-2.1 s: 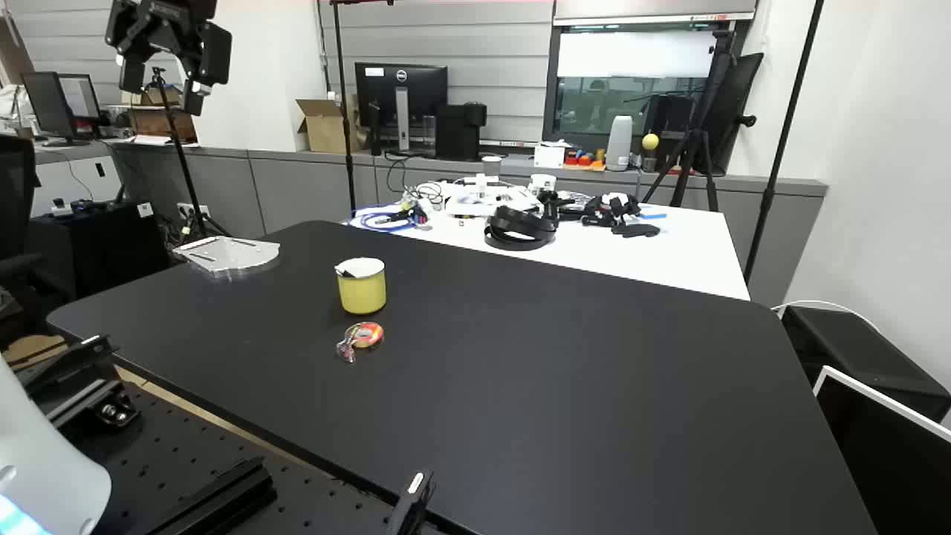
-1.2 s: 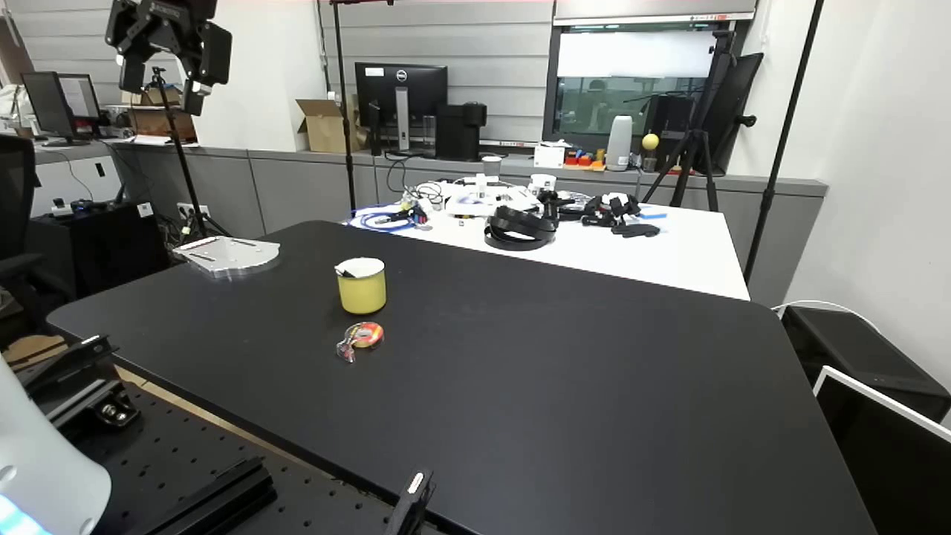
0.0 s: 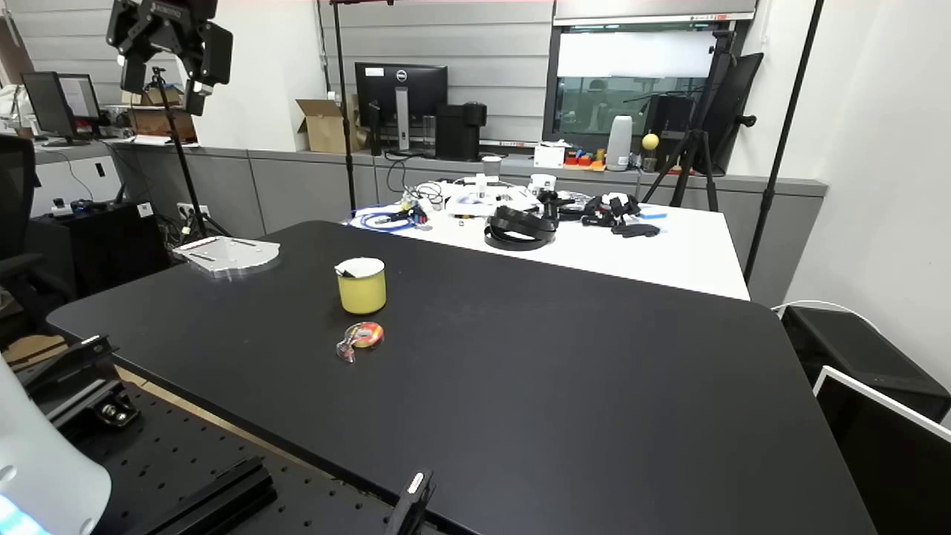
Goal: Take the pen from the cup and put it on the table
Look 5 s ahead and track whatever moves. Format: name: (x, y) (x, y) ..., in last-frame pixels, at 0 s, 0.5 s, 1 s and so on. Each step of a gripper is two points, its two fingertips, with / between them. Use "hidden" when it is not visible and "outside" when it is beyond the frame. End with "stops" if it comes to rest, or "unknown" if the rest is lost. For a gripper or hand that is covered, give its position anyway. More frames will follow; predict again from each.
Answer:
gripper: (192, 112)/(136, 92) (230, 115)/(177, 96) (287, 126)/(240, 110) (331, 142)/(289, 124) (365, 171)/(328, 152) (361, 198)/(326, 177) (356, 216)/(322, 195) (358, 241)/(325, 220) stops

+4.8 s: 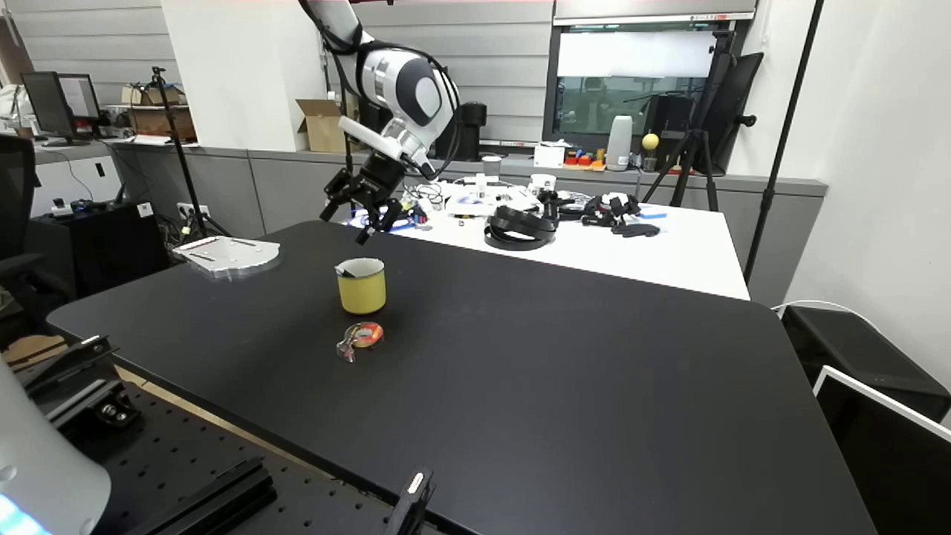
black and white pen: (357, 284) (357, 284) (357, 284) (357, 284) (357, 284) (357, 284) (357, 284) (352, 280) (345, 275) (340, 247) (334, 218)
gripper: (358, 243)/(325, 222) (355, 254)/(323, 232) (353, 265)/(321, 242) (352, 269)/(320, 247) (348, 272)/(320, 252) (336, 272)/(324, 263) (337, 276)/(321, 265) (330, 273)/(326, 271) (327, 268)/(323, 265) (320, 233)/(316, 231) (317, 203)/(314, 201)

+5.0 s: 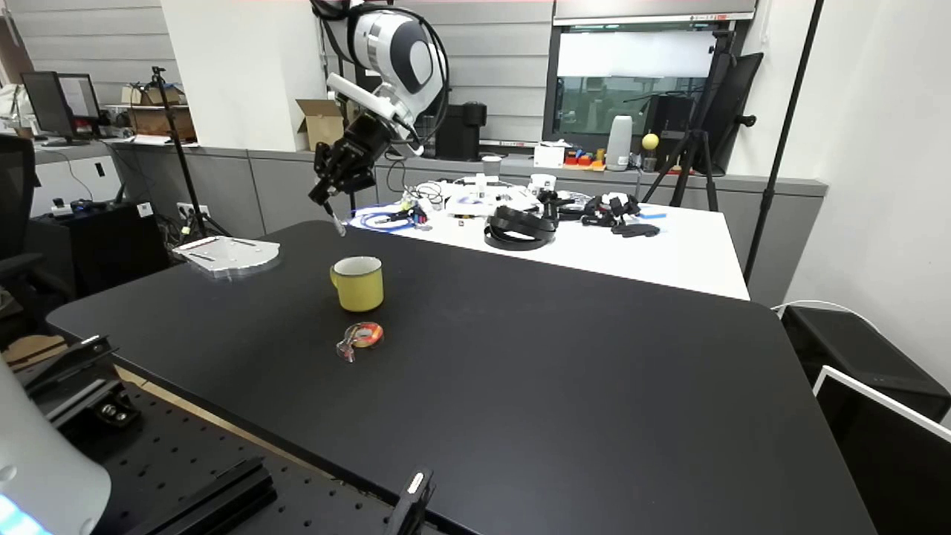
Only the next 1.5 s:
black and white pen: (334, 218) (330, 239) (325, 259) (321, 278)
gripper: (317, 203)/(314, 201) (312, 245)/(308, 243) (310, 271)/(306, 270) (312, 280)/(299, 276)

